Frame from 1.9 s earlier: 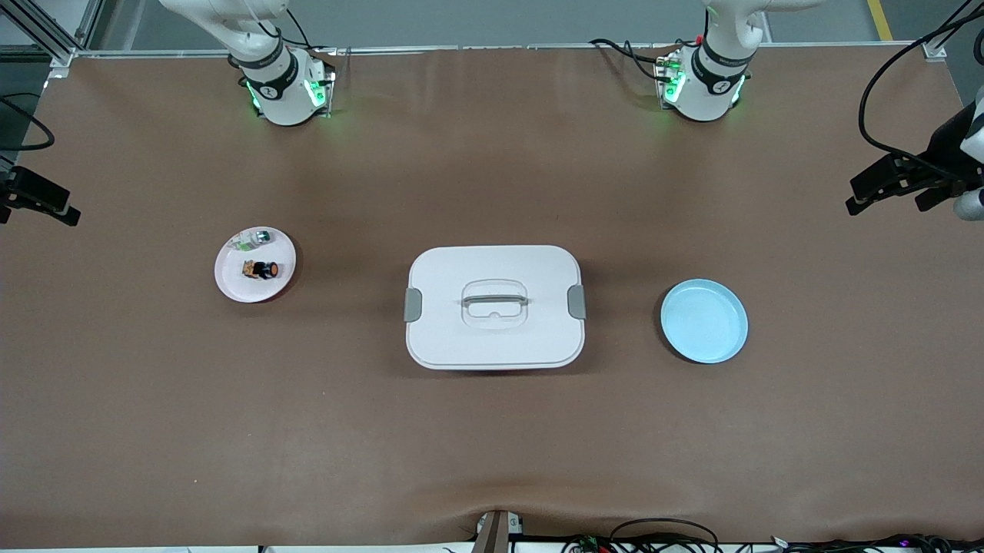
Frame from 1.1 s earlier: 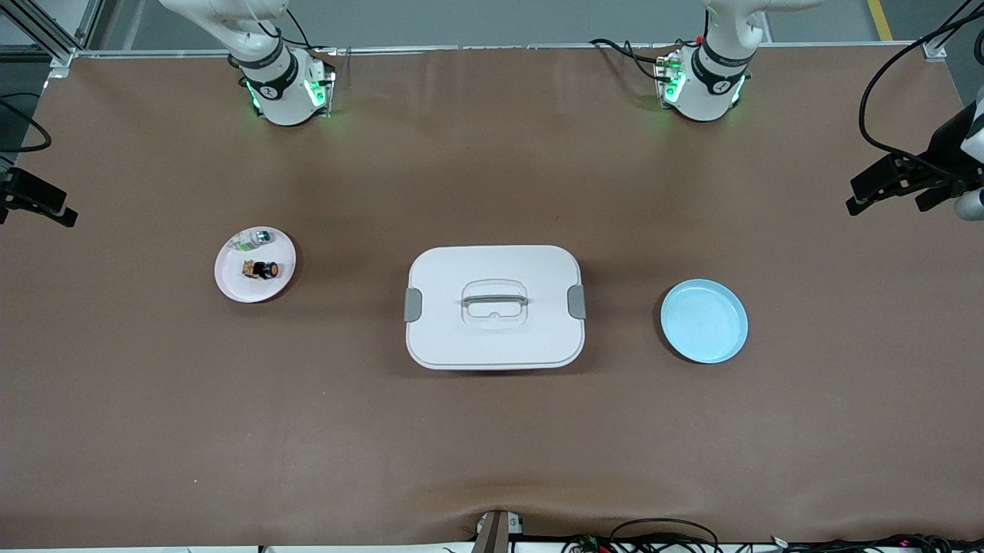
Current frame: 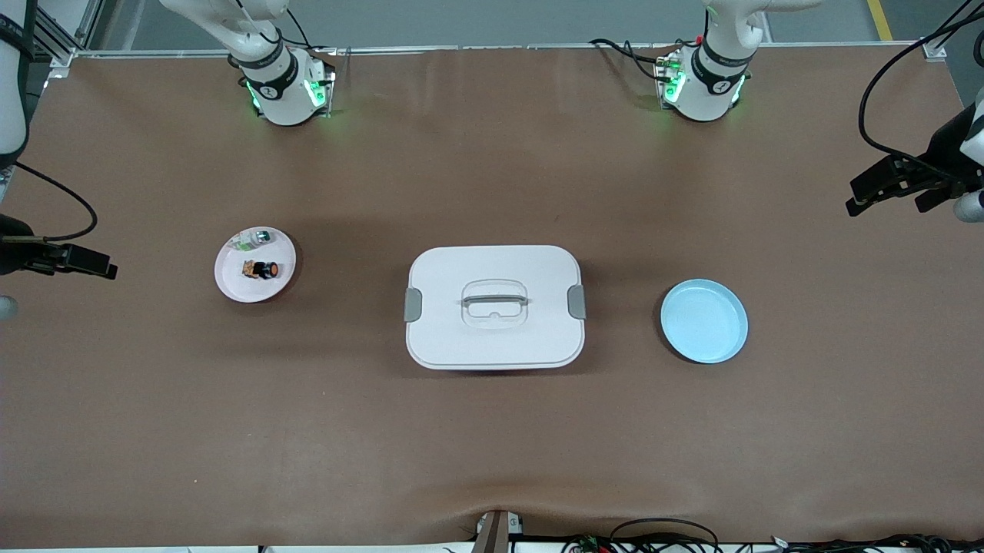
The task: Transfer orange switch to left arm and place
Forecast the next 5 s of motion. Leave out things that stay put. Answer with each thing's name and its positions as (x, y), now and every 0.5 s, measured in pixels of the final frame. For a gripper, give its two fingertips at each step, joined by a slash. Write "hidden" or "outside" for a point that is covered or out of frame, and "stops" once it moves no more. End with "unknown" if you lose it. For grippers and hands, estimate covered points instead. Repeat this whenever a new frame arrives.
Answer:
robot's left gripper: (851, 211)/(915, 207) (852, 211)/(916, 207) (853, 211)/(916, 208) (853, 211)/(916, 208) (853, 211)/(917, 208) (853, 211)/(917, 208) (853, 211)/(917, 208) (853, 211)/(917, 208) (854, 211)/(917, 208) (829, 209)/(886, 209) (799, 206)/(837, 212)
robot's right gripper: (56, 269)/(112, 273) (77, 276)/(129, 281) (132, 281)/(173, 288) (187, 272)/(224, 279) (227, 270)/(262, 275) (238, 268)/(273, 273) (240, 268)/(275, 271) (241, 270)/(276, 273) (243, 269)/(278, 272) (247, 271)/(273, 272) (242, 264)/(265, 269)

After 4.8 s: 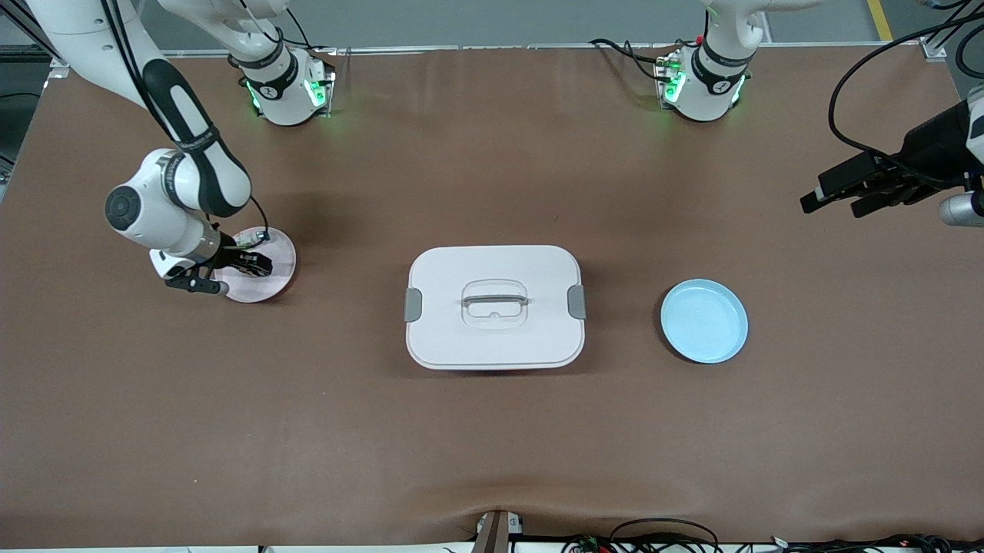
orange and black switch: (254, 264) (281, 260) (309, 255) (369, 241) (446, 226) (504, 216) (531, 211) (538, 211) (544, 212) (548, 214) (550, 219)
robot's left gripper: (805, 207)/(851, 212) (785, 204)/(811, 209) (732, 204)/(755, 212) (676, 207)/(699, 217) (619, 208)/(644, 219) (570, 200)/(599, 211) (557, 214)/(587, 224) (554, 214)/(584, 226) (545, 206)/(577, 222) (542, 207)/(574, 224) (538, 210)/(559, 221)
robot's right gripper: (242, 266)/(267, 269) (241, 260)/(262, 271) (282, 251)/(302, 272) (376, 230)/(393, 261) (448, 213)/(457, 254) (514, 208)/(521, 250) (535, 195)/(542, 238) (539, 190)/(545, 233) (544, 196)/(551, 238) (549, 201)/(554, 244) (549, 202)/(555, 245)

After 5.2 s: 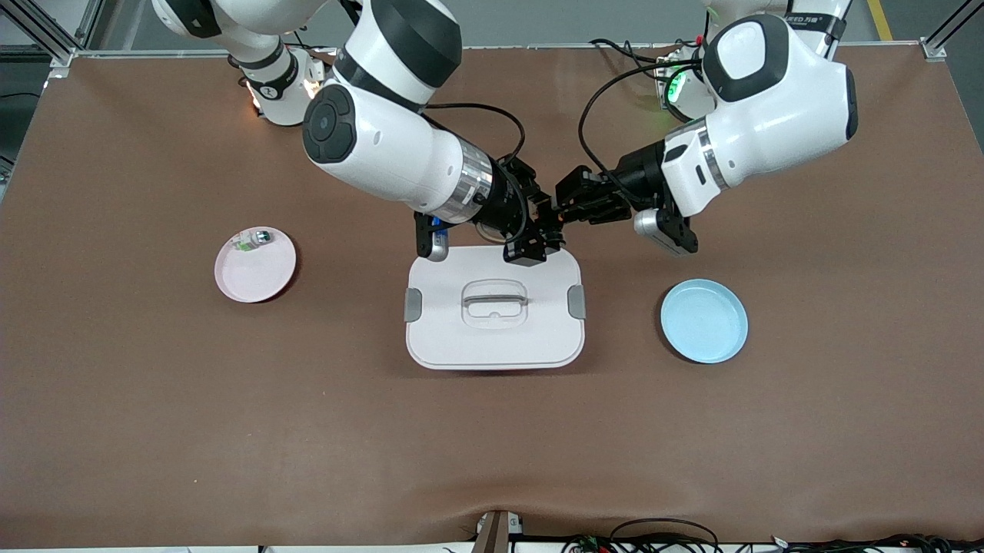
orange and black switch: (550, 221) (551, 224) (556, 235) (595, 236) (663, 231) (717, 250) (765, 271) (752, 309) (731, 329) (722, 330) (719, 326)
robot's left gripper: (540, 213)/(552, 220) (539, 214)/(551, 220) (544, 219)/(556, 225) (585, 216)/(598, 223) (658, 208)/(674, 215) (722, 214)/(741, 218) (754, 260)/(773, 260) (739, 311)/(754, 305) (721, 335)/(729, 322) (719, 336)/(721, 320) (715, 332)/(715, 316)
robot's right gripper: (550, 205)/(555, 248) (549, 204)/(555, 249) (532, 203)/(540, 260) (438, 203)/(464, 253) (285, 225)/(334, 250) (180, 250)/(238, 256) (100, 258)/(161, 259) (96, 259)/(158, 261) (98, 260)/(159, 263) (102, 276)/(163, 278) (101, 277)/(161, 284)

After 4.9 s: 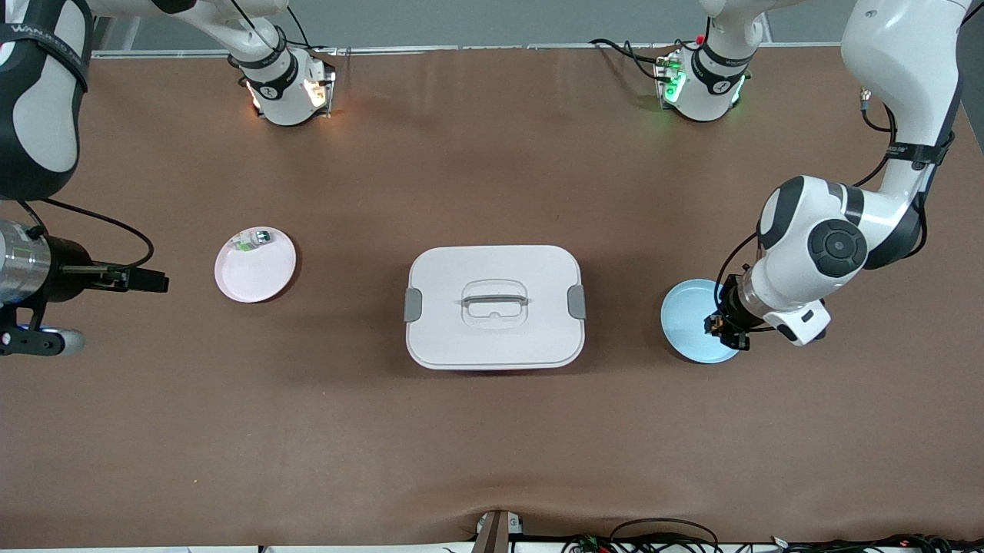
robot's left gripper: (717, 334)/(717, 318) (708, 323)/(708, 308) (714, 324)/(714, 310) (707, 318)/(707, 304) (701, 320)/(701, 306) (699, 324)/(699, 310) (700, 328)/(701, 308) (731, 367)/(726, 326) (750, 379)/(742, 337) (747, 375)/(739, 333) (740, 359)/(748, 320)
robot's right gripper: (104, 279)/(164, 284) (81, 264)/(144, 273) (69, 258)/(132, 267) (62, 268)/(125, 277) (61, 239)/(120, 250) (63, 237)/(120, 251) (66, 233)/(125, 243) stops

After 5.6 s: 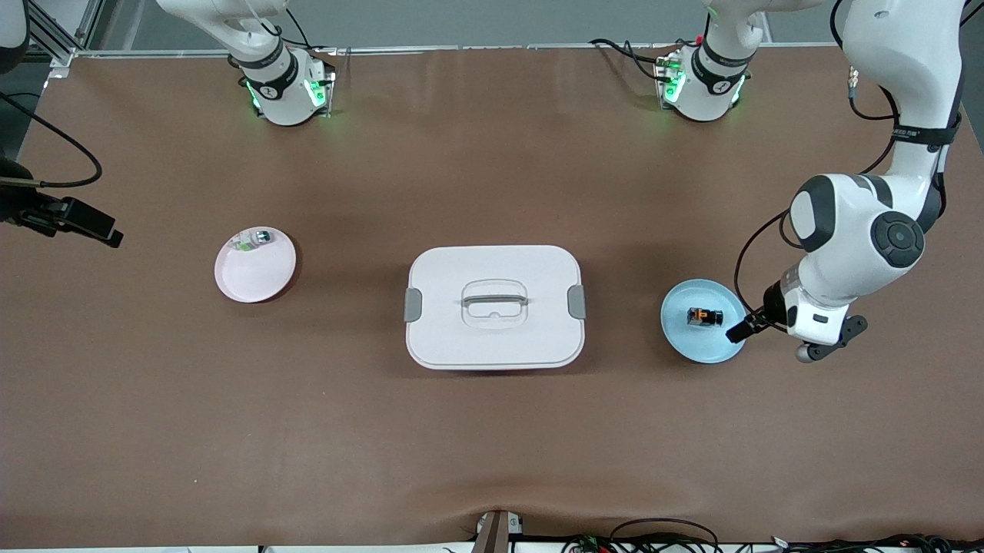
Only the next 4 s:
robot's left gripper: (732, 338)/(764, 318) (737, 328)/(780, 324) (769, 315)/(815, 311) (800, 301)/(850, 297) (819, 272)/(872, 268) (826, 268)/(882, 264) (822, 267)/(879, 265) (843, 251)/(905, 249) (856, 235)/(921, 233)

